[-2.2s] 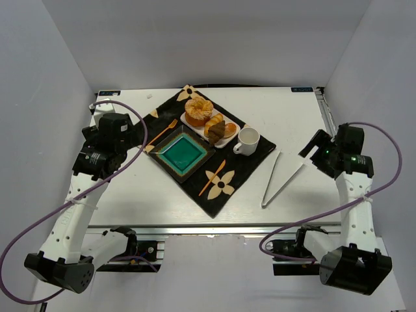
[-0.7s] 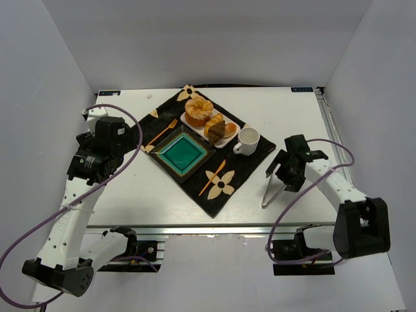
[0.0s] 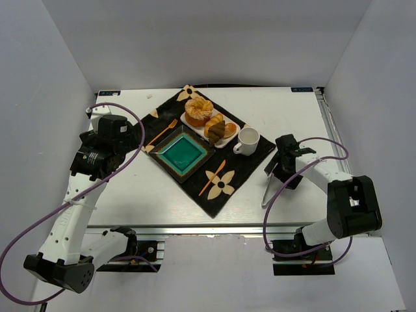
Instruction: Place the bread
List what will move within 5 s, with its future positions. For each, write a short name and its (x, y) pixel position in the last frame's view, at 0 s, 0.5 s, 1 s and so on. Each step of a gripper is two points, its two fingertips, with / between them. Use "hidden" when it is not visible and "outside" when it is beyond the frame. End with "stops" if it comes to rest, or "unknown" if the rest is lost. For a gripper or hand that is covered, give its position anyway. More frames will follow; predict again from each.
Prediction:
metal tongs: (281, 178) (281, 178) (280, 178) (276, 179) (278, 172) (272, 141) (246, 120) (224, 121) (222, 127) (221, 131) (220, 132)
robot's left gripper: (102, 150)/(127, 140) (101, 150)/(126, 140) (100, 150)/(126, 140) (99, 151)/(125, 140) (100, 151)/(125, 141) (105, 145)/(130, 135) (101, 141)/(127, 130) (96, 142)/(123, 131) (95, 142)/(121, 130) stops
robot's right gripper: (269, 175)/(286, 186) (268, 179)/(285, 189) (266, 179)/(283, 190) (271, 183)/(280, 189) (270, 177)/(279, 183) (275, 154)/(287, 159) (236, 117)/(247, 120) (219, 125)/(231, 128) (218, 135)/(233, 138) (213, 140)/(227, 143) (216, 143)/(226, 145)

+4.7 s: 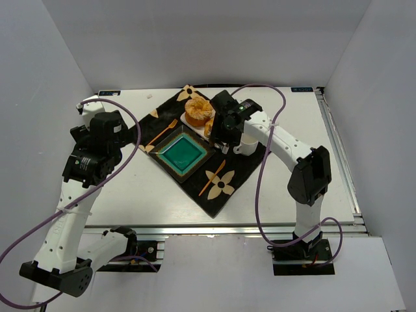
metal tongs: (220, 132) (220, 131) (208, 141) (182, 158) (182, 158) (189, 157) (189, 156) (193, 169) (195, 174) stops
dark brown croissant: (216, 132) (216, 132) (198, 138) (172, 156) (174, 153) (182, 152) stops
robot's right gripper: (214, 142)/(228, 146) (216, 143)/(226, 145) (210, 144)/(220, 146) (178, 163)/(187, 162) (182, 162)/(192, 161) (189, 161)/(199, 161) (186, 161)/(201, 160) (191, 155)/(206, 155) (189, 151)/(207, 150) (194, 182)/(212, 173) (189, 181)/(207, 171)

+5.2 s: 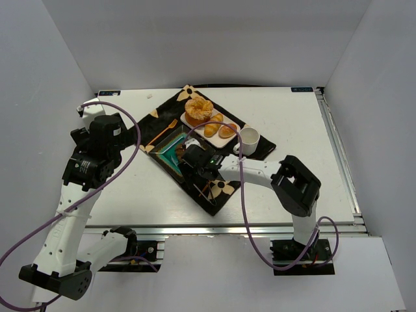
metal tongs: (195, 174) (195, 174) (196, 174) (195, 173) (193, 166) (244, 137) (296, 167) (292, 181) (288, 185) stops
robot's right gripper: (191, 183)/(208, 173) (192, 185)/(208, 176) (194, 184)/(207, 177) (193, 180)/(207, 172) (190, 172)/(205, 164) (235, 136)/(254, 141) (296, 170)/(311, 181) (282, 183)/(296, 192) (275, 183)/(292, 194) (287, 153)/(306, 167) (295, 149)/(316, 164)

